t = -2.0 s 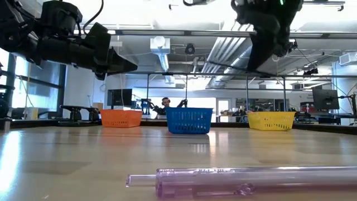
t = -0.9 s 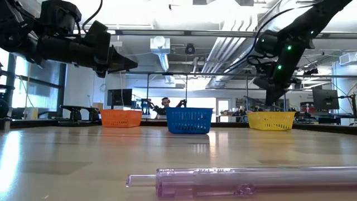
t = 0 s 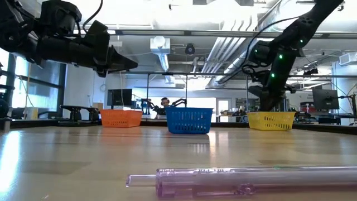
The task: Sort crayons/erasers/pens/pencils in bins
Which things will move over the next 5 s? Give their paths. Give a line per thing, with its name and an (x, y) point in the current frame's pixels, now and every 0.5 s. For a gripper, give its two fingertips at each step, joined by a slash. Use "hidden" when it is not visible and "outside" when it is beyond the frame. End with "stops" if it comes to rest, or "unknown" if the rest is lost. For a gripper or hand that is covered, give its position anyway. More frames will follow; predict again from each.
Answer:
red pen: hidden hidden hidden hidden hidden hidden hidden (76, 93) (171, 84) (182, 103) hidden
robot's left gripper: (138, 66)/(138, 66) (136, 65)/(136, 65) (111, 78)/(111, 78) (5, 68)/(5, 68) outside outside outside (90, 92)/(90, 92) (172, 80)/(172, 80) (185, 103)/(185, 103) (184, 111)/(184, 111)
robot's right gripper: (262, 113)/(267, 112) (247, 105)/(248, 105) (227, 82)/(227, 82) (224, 75)/(224, 75) (220, 73)/(220, 73) (205, 69)/(205, 69) (205, 70)/(205, 70) (209, 53)/(209, 53) (209, 63)/(209, 63) (210, 64)/(210, 64) (211, 68)/(211, 68)

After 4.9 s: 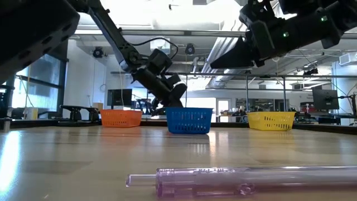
translucent purple pen: (257, 180) (257, 180) (257, 180) (257, 180) (257, 180) (257, 180) (257, 180) (258, 177) (265, 160) (213, 89) (192, 88)
robot's left gripper: (184, 111)/(184, 111) (183, 111)/(185, 110) (187, 88)/(187, 88) (160, 68)/(160, 68) (131, 66)/(131, 66) (128, 69)/(128, 69) (129, 67)/(129, 67) (129, 62)/(129, 62) stops
robot's right gripper: (210, 67)/(210, 67) (211, 68)/(211, 68) (211, 68)/(211, 68) (206, 60)/(206, 60) (211, 61)/(211, 61) (242, 81)/(239, 85) outside/(313, 154) (356, 197)/(318, 181) (320, 179)/(317, 178) (229, 71)/(228, 71) (202, 82)/(201, 82)

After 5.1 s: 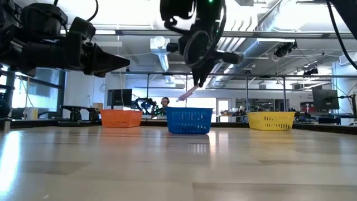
translucent purple pen: (190, 92) (186, 103) hidden hidden hidden hidden hidden hidden hidden hidden hidden
robot's left gripper: (130, 63)/(130, 63) (130, 66)/(130, 66) (130, 66)/(130, 66) (128, 67)/(128, 67) (124, 63)/(124, 63) (123, 57)/(123, 57) (119, 60)/(119, 60) (112, 58)/(112, 58) (99, 51)/(99, 51) (97, 47)/(97, 47) (97, 53)/(97, 53)
robot's right gripper: (200, 85)/(199, 85) (194, 98)/(193, 98) (197, 106)/(192, 105) (192, 92)/(188, 91) (170, 74)/(170, 74) (215, 57)/(215, 57) (255, 61)/(255, 61) (264, 65)/(264, 65) (272, 62)/(272, 62) stops

